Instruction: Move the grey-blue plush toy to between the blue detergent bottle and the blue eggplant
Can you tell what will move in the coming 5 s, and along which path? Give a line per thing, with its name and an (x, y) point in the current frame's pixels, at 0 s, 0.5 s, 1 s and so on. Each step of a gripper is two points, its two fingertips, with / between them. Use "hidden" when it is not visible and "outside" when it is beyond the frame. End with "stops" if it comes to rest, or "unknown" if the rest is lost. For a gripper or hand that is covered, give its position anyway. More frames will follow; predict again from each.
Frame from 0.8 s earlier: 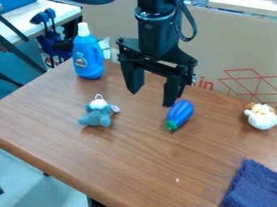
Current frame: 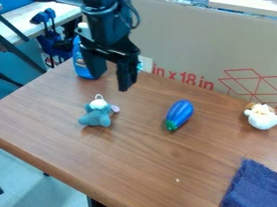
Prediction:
grey-blue plush toy: (97, 114) (97, 114) (97, 114) (97, 114) (96, 114) (97, 112) (106, 103) (114, 94) (122, 85) (125, 89) (127, 93)
black robot gripper: (97, 79)/(123, 91) (85, 88)/(109, 98) (90, 100)/(113, 108) (87, 112)/(110, 121) (81, 121)/(106, 129) (86, 119)/(104, 125) (95, 109)/(112, 115) (104, 100)/(120, 105) (113, 90)/(129, 95) (110, 85)/(129, 89) (106, 81)/(129, 82)

